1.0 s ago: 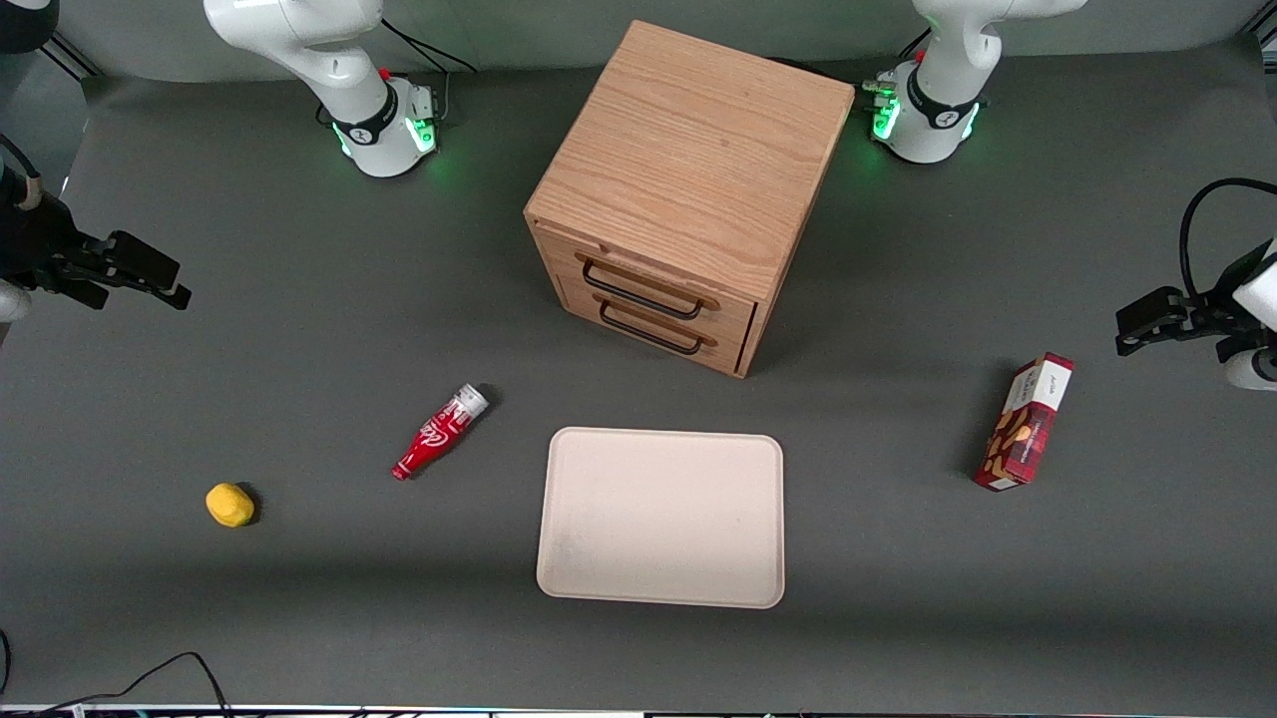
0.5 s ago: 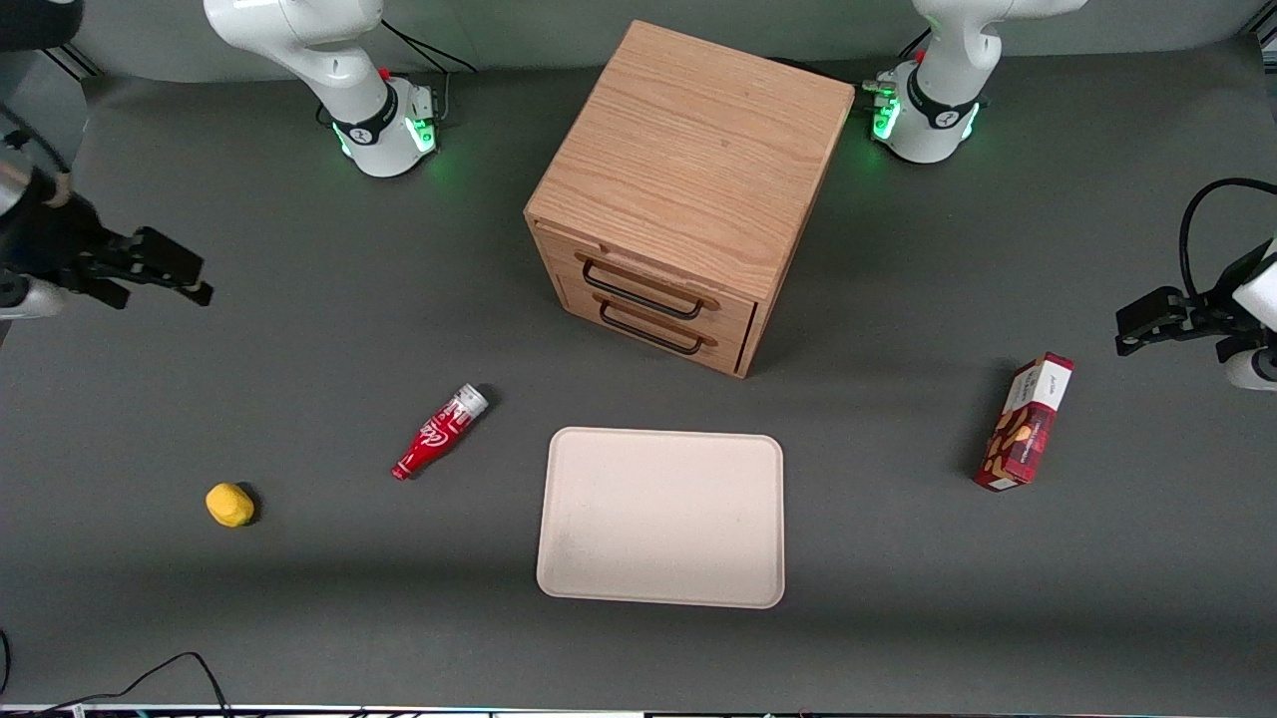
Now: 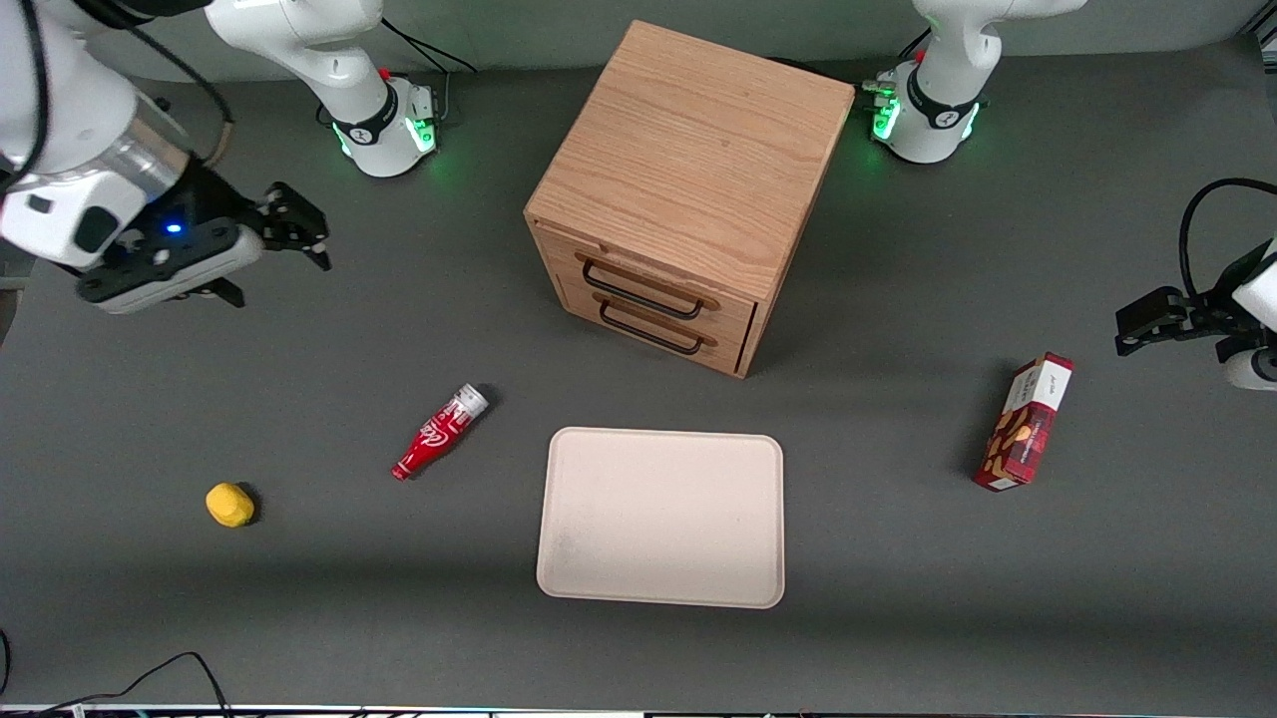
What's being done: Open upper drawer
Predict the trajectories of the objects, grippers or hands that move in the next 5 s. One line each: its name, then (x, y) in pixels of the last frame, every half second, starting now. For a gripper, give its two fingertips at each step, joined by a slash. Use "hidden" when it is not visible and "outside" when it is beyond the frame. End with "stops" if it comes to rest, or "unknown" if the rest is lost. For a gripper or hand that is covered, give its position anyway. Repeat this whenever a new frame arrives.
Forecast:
upper wooden drawer with black handle: (678, 209) (678, 209) (678, 209) (678, 209) (678, 209) (678, 209) (674, 222) (657, 260) (639, 297) (624, 330) (622, 336)
gripper: (247, 299)/(326, 265) (405, 313)/(471, 265) (526, 334)/(578, 282) (591, 336)/(634, 282) (602, 351)/(635, 294) (608, 352)/(639, 296) (608, 363)/(638, 306) (572, 406)/(605, 350) (536, 449)/(575, 394) (513, 479)/(555, 423) (524, 467)/(573, 414)

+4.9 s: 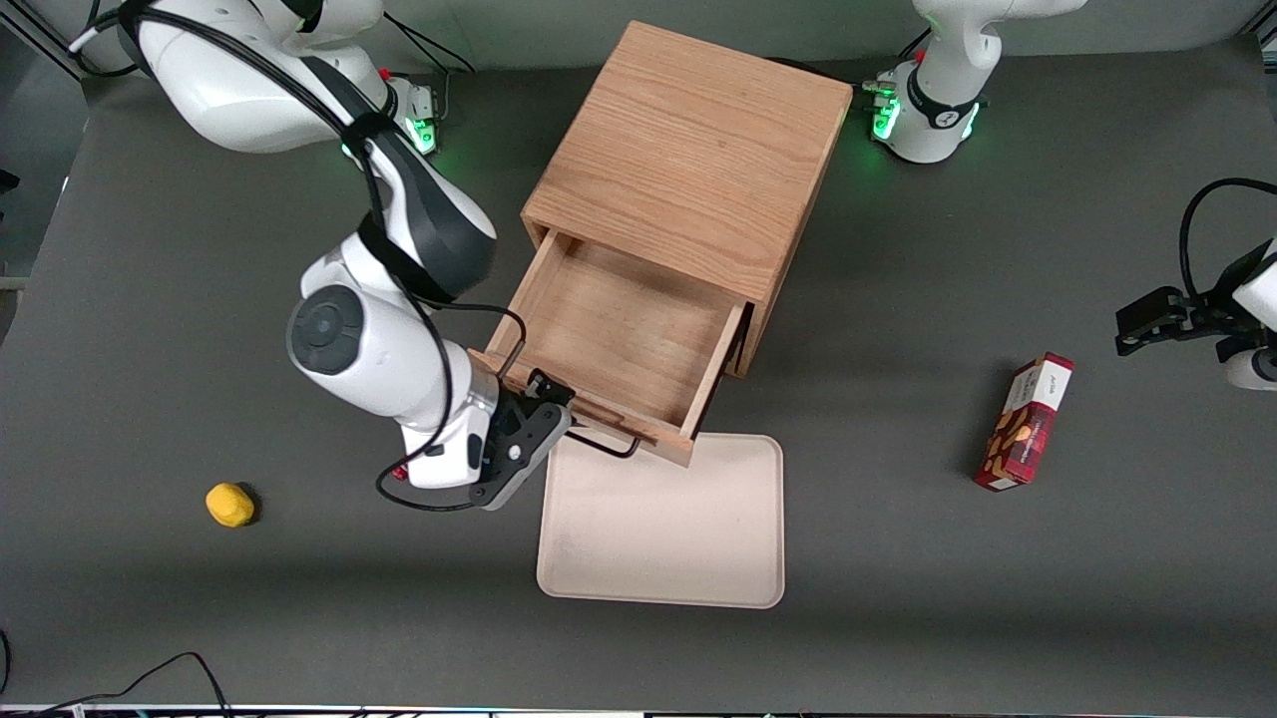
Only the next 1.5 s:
gripper: (523, 474)/(569, 421) (431, 417)/(494, 363) (143, 330)/(226, 305) (27, 289)/(118, 285)

